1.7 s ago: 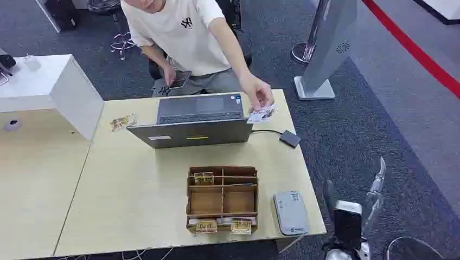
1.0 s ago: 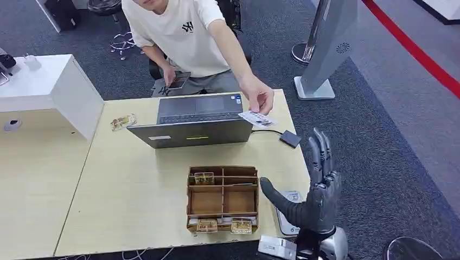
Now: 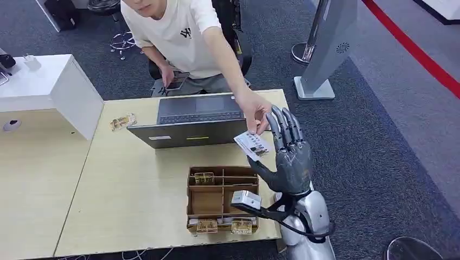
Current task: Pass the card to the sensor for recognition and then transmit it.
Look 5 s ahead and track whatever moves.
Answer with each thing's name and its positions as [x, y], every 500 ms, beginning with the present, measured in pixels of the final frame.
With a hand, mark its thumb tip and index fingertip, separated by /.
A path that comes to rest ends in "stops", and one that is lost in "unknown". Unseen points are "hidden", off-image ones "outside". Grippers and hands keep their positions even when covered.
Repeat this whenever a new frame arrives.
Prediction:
white ID card: [252, 145] [255, 146] [258, 147] [266, 156] [282, 176] [291, 190] [291, 197] [294, 198] stops
robot hand: [249, 157]/[268, 115] [258, 155]/[274, 126] [266, 152]/[280, 137] [276, 159]/[289, 151] [291, 178]/[303, 171] [298, 192]/[310, 187] [297, 199]/[308, 194] [301, 199]/[310, 193] [305, 200]/[311, 192] [305, 199]/[310, 191] [304, 197]/[309, 188]
human hand on the left: [171, 79]/[167, 87] [172, 78]/[168, 86] [174, 76]/[170, 84] [177, 72]/[172, 83] [181, 67]/[176, 81] [182, 65]/[176, 78] [181, 65]/[176, 78] [181, 65]/[176, 78] [181, 65]/[176, 78] [178, 68]/[174, 79] [177, 69]/[174, 79]
human hand on the right: [252, 133]/[259, 133] [231, 104]/[233, 104] [210, 75]/[207, 74] [189, 47]/[182, 45] [178, 32]/[168, 27] [181, 31]/[169, 23] [185, 25]/[175, 17] [187, 24]/[179, 17] [189, 24]/[182, 17] [217, 70]/[217, 70] [230, 91]/[236, 92]

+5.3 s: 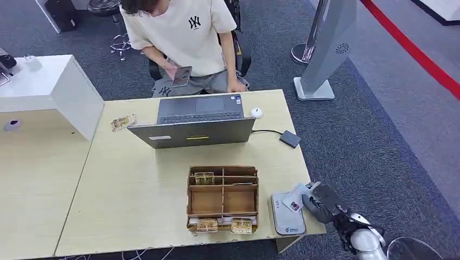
white ID card: [297, 198] [300, 197] [305, 198] [298, 206] [293, 210] [294, 204] [294, 201] [289, 184] [298, 150] [294, 134] [256, 111]
robot hand: [304, 196]/[309, 186] [307, 194]/[311, 184] [312, 195]/[316, 184] [303, 202]/[304, 190] [297, 205]/[296, 192] [299, 201]/[297, 188] [299, 199]/[298, 185] [293, 184]/[296, 171] [306, 152]/[313, 144] [300, 138]/[306, 131] [257, 115]/[259, 106]
human hand on the right: [230, 91]/[236, 92] [229, 91]/[236, 92] [229, 91]/[236, 92] [229, 91]/[236, 92] [229, 91]/[236, 92] [203, 61]/[199, 52] [168, 29]/[163, 17] [156, 16]/[152, 5] [203, 46]/[203, 42] [240, 79]/[247, 82] [236, 94]/[244, 97]

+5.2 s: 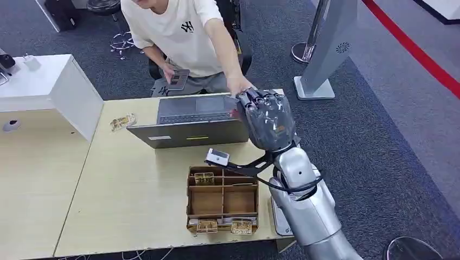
white ID card: [241, 102] [255, 82] [268, 88] [271, 101] stops
robot hand: [239, 106]/[240, 96] [239, 105]/[237, 82] [234, 135]/[228, 99] [229, 173]/[224, 144] [228, 193]/[223, 167] [232, 197]/[228, 175] [240, 194]/[238, 179] [242, 193]/[240, 176] [244, 192]/[243, 179] [245, 190]/[243, 180] [248, 181]/[246, 172]
human hand on the left: [174, 73]/[170, 82] [174, 73]/[170, 82] [176, 72]/[170, 81] [177, 73]/[171, 81] [176, 74]/[172, 81] [177, 74]/[173, 81] [179, 72]/[175, 80] [179, 72]/[175, 80] [180, 72]/[174, 81] [181, 70]/[173, 83] [185, 66]/[174, 82]
human hand on the right: [234, 101]/[242, 103] [249, 83]/[257, 86] [267, 84]/[275, 86] [259, 86]/[265, 88] [228, 73]/[229, 72] [189, 46]/[186, 41] [149, 9]/[144, 1] [150, 8]/[145, 1] [152, 10]/[147, 1] [167, 25]/[165, 13] [216, 76]/[220, 76]

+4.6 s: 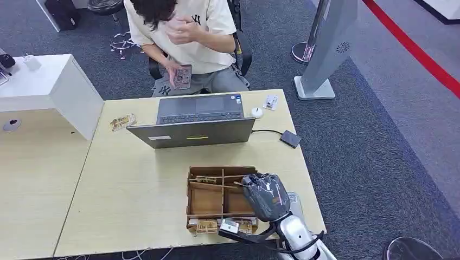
gold patterned card: [246, 185] [241, 176] [249, 154] [232, 130] [218, 110] [215, 109] [213, 109] [211, 109] [210, 110] [210, 112] [224, 109]
robot hand: [244, 189]/[243, 180] [249, 179]/[247, 170] [264, 164]/[264, 154] [245, 136]/[246, 126] [229, 114]/[230, 104] [224, 113]/[223, 103] [218, 113]/[216, 103] [214, 112]/[210, 102] [214, 114]/[210, 104] [214, 116]/[209, 105] [210, 120]/[210, 99]
human hand on the left: [181, 68]/[173, 84] [186, 66]/[174, 81] [179, 69]/[173, 81] [178, 69]/[173, 81] [177, 69]/[172, 81] [175, 70]/[170, 81] stops
human hand on the right: [173, 31]/[173, 19] [226, 87]/[231, 90] [227, 90]/[234, 91] [226, 90]/[233, 92] [226, 91]/[232, 92] [225, 91]/[231, 92] [224, 91]/[230, 92] [222, 90]/[228, 92] [212, 87]/[223, 94] [202, 83]/[218, 95] [214, 84]/[229, 95]

